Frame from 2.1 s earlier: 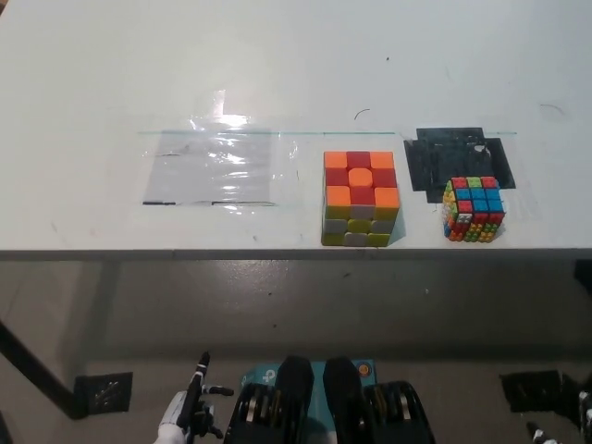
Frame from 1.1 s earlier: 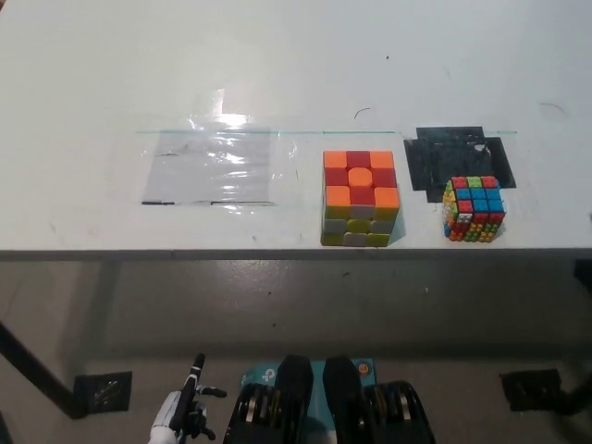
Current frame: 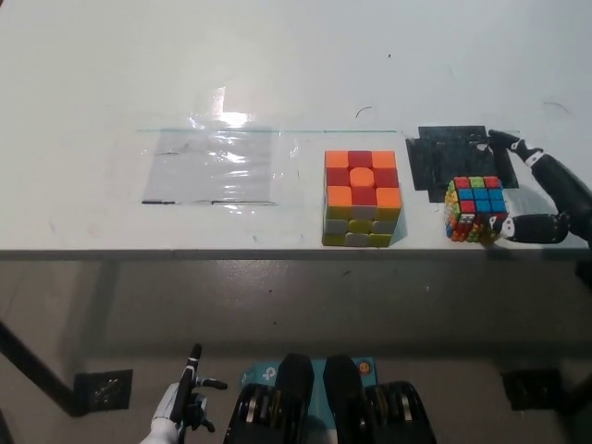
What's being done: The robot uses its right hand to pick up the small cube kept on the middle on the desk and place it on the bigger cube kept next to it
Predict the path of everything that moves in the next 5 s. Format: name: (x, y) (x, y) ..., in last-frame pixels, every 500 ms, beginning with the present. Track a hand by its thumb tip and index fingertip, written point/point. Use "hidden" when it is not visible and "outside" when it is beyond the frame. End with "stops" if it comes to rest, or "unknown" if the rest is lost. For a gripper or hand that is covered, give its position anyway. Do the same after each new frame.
small multicolored cube: (475, 209) (475, 209) (473, 207) (468, 201) (440, 195) (428, 187) (426, 185) (426, 186) (428, 185) (436, 165) (427, 135)
left robot hand: (226, 387)/(198, 346) (227, 388)/(201, 347) (224, 377)/(198, 336) (218, 371)/(192, 330) (214, 362)/(187, 322) (213, 353)/(184, 314) (213, 351)/(185, 312) (213, 350)/(184, 312) (212, 350)/(183, 311) (212, 352)/(182, 313) (211, 359)/(182, 320)
right robot hand: (480, 218)/(490, 133) (459, 228)/(473, 152) (456, 234)/(457, 162) (455, 222)/(456, 161) (427, 211)/(430, 158) (415, 205)/(415, 152) (411, 206)/(405, 155) (411, 208)/(403, 157) (413, 205)/(404, 154) (422, 184)/(415, 132) (413, 157)/(406, 101)

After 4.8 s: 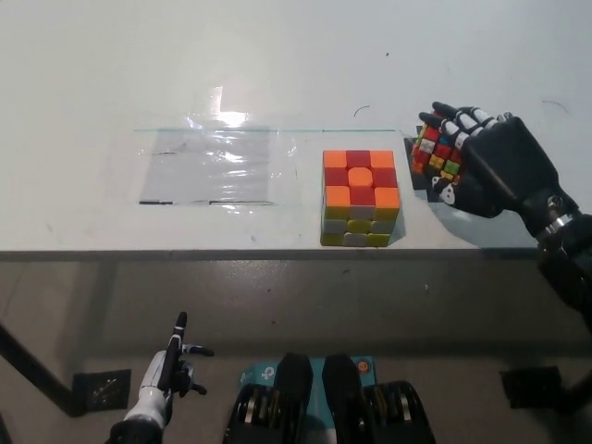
small multicolored cube: (441, 150) (406, 114) (340, 114) (346, 145) (355, 154) (351, 161) (353, 164) (361, 159) (369, 156) (377, 154) (378, 154)
left robot hand: (212, 353)/(183, 314) (210, 367)/(180, 328) (208, 369)/(179, 329) (206, 368)/(177, 329) (205, 368)/(176, 329) (204, 366)/(174, 327) (201, 366)/(171, 327) (199, 366)/(168, 328) (199, 366)/(167, 328) (197, 368)/(166, 330) (196, 378)/(165, 340)
right robot hand: (426, 169)/(421, 116) (394, 139)/(383, 80) (329, 143)/(312, 80) (336, 173)/(318, 114) (344, 182)/(327, 125) (341, 189)/(323, 134) (343, 191)/(326, 136) (350, 188)/(331, 129) (353, 194)/(334, 127) (339, 205)/(319, 133) (318, 209)/(292, 138)

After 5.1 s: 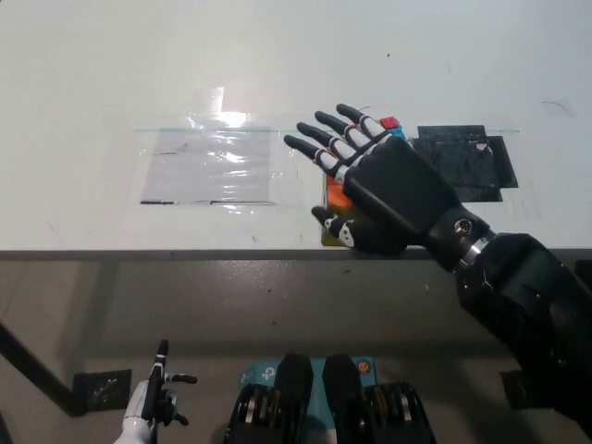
left robot hand: (195, 380)/(165, 342) (191, 383)/(160, 345) (191, 382)/(159, 344) (191, 378)/(159, 340) (195, 365)/(163, 327) (198, 355)/(168, 317) (197, 356)/(166, 318) (198, 355)/(166, 317) (197, 354)/(166, 316) (199, 354)/(168, 316) (201, 355)/(171, 317)
right robot hand: (314, 210)/(286, 139) (340, 314)/(314, 239) (450, 355)/(440, 286) (510, 386)/(525, 332) (520, 381)/(551, 342) (527, 369)/(553, 332) (541, 361)/(563, 333) (551, 350)/(573, 326) (550, 352)/(572, 332) (547, 352)/(569, 332) (544, 351)/(568, 332)

